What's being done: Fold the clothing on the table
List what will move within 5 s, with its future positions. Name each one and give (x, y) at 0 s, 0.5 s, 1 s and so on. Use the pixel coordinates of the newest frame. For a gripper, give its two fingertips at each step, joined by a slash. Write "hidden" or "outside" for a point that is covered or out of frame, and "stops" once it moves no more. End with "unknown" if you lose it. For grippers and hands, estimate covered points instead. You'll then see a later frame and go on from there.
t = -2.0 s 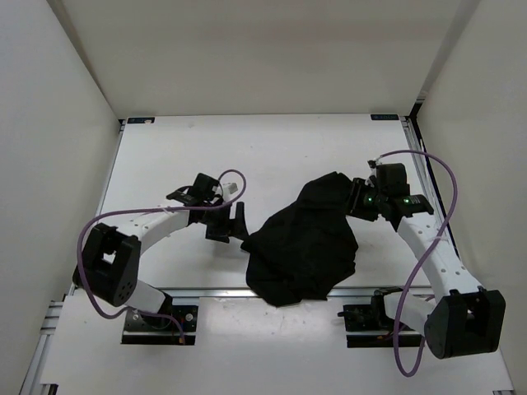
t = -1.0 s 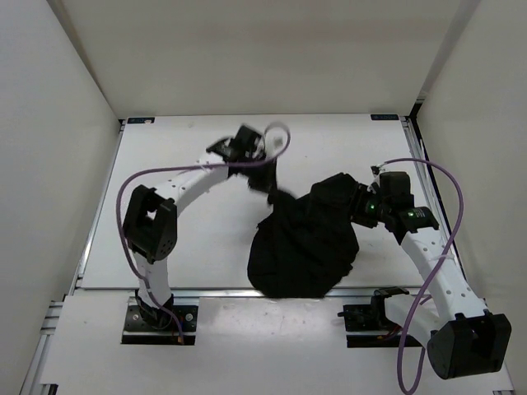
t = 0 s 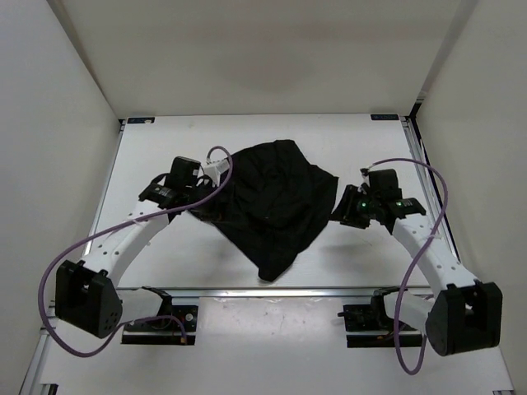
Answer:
black pleated skirt: (273, 202) (273, 202) (273, 202) (272, 202) (266, 202) (260, 201) (266, 203) (290, 208) (292, 209) (292, 209) (304, 210)
robot's left gripper: (231, 221)/(248, 222) (246, 234)/(260, 232) (236, 230)/(236, 230) (231, 227)/(231, 227) (233, 231)/(233, 231) (233, 231)/(233, 231) (233, 231)/(233, 231) (232, 232)/(232, 232) stops
robot's right gripper: (330, 218)/(339, 221) (301, 202)/(310, 204) (265, 200)/(275, 200) (264, 208)/(273, 209) (260, 216)/(268, 218) (259, 208)/(259, 208) (287, 187)/(287, 187) (343, 229)/(349, 234) (336, 244)/(347, 256) (331, 245)/(338, 253) (327, 255)/(334, 261)

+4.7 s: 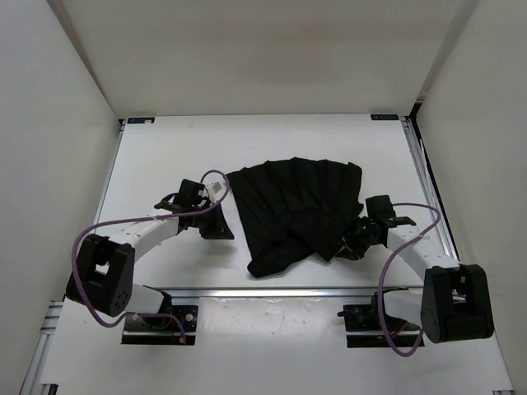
black pleated skirt: (292, 209) (312, 211) (333, 214) (334, 210) (301, 192) (268, 175) (274, 197) (277, 194) (278, 193) (280, 190) (279, 164)
robot's left gripper: (233, 237)/(233, 237) (229, 235)/(229, 235) (227, 235)/(227, 235) (226, 235)/(226, 235) (219, 236)/(219, 236) (221, 237)/(221, 237) (220, 244)/(226, 240) (232, 231)/(240, 226) (225, 228)/(235, 224) (242, 227)/(242, 227) (224, 150)/(224, 150)
robot's right gripper: (329, 246)/(336, 254) (331, 257)/(335, 261) (349, 239)/(349, 239) (393, 220)/(393, 220) (269, 155)/(269, 155) (323, 187)/(323, 187) (327, 237)/(327, 237) (326, 235)/(326, 235) (328, 234)/(328, 234) (329, 235)/(329, 235) (335, 188)/(335, 188)

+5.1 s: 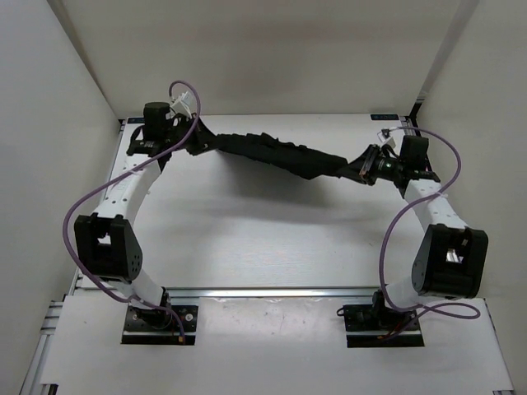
black pleated skirt: (278, 154) (267, 192) (276, 225) (280, 206) (286, 133) (284, 186) (276, 207) (278, 213) (279, 213) (282, 209) (283, 207)
robot's left gripper: (224, 144)/(224, 144) (222, 213)/(222, 213) (222, 191)/(222, 191) (234, 168)/(234, 168) (218, 91)/(218, 91) (227, 246)/(227, 246) (225, 232)/(225, 232) (211, 229)/(211, 229) (223, 202)/(223, 202) (223, 179)/(237, 164) (222, 172)/(225, 168)
robot's right gripper: (338, 172)/(338, 172) (324, 217)/(324, 217) (332, 205)/(332, 205) (342, 173)/(342, 173) (356, 114)/(356, 114) (334, 238)/(334, 238) (335, 235)/(335, 235) (332, 257)/(332, 257) (332, 220)/(332, 220) (333, 176)/(338, 185) (339, 178)/(350, 184)

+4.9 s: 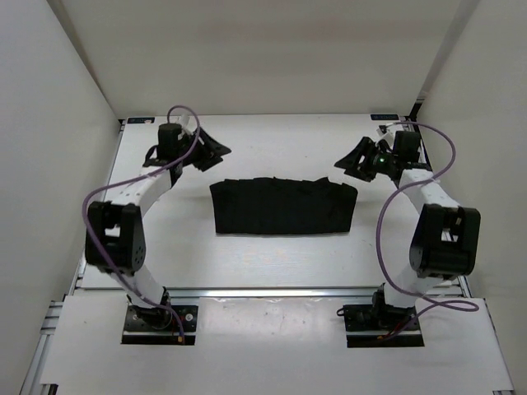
black pleated skirt: (283, 207) (283, 207) (283, 207) (282, 207) (277, 207) (286, 210) (298, 213) (296, 213) (287, 211) (279, 210) (273, 212)
robot's left gripper: (222, 159)/(230, 150) (231, 210)/(231, 210) (227, 207)/(227, 207) (227, 208)/(227, 208) (226, 209)/(226, 209) (228, 178)/(228, 178) (229, 204)/(229, 204) (245, 214)/(245, 214) (246, 215)/(246, 215) (244, 214)/(244, 214) (240, 212)/(240, 212)
robot's right gripper: (336, 164)/(345, 171) (351, 227)/(363, 236) (346, 220)/(357, 229) (336, 207)/(345, 215) (325, 208)/(325, 208) (347, 218)/(347, 218) (356, 223)/(356, 223) (367, 199)/(367, 199) (305, 184)/(305, 184) (269, 191)/(269, 191) (257, 200)/(257, 200)

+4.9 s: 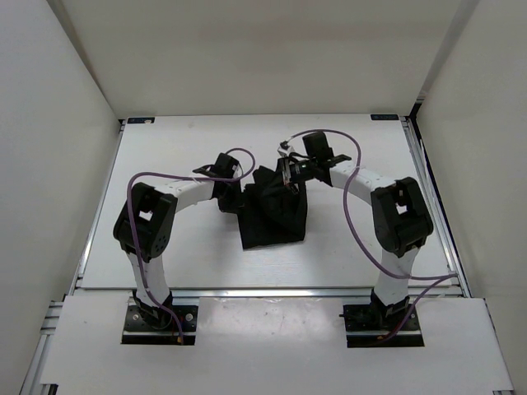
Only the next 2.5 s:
black pleated skirt: (273, 211) (270, 214) (264, 214) (259, 213) stops
robot's left gripper: (241, 212)/(241, 212) (237, 211)/(237, 211) (212, 168)/(212, 168) (227, 233)/(227, 233) (203, 184)/(206, 181) (186, 254)/(201, 244)
robot's right gripper: (261, 196)/(261, 196) (253, 200)/(258, 210) (286, 187)/(286, 187) (293, 189)/(293, 189) (323, 179)/(323, 180) (333, 202)/(334, 211)

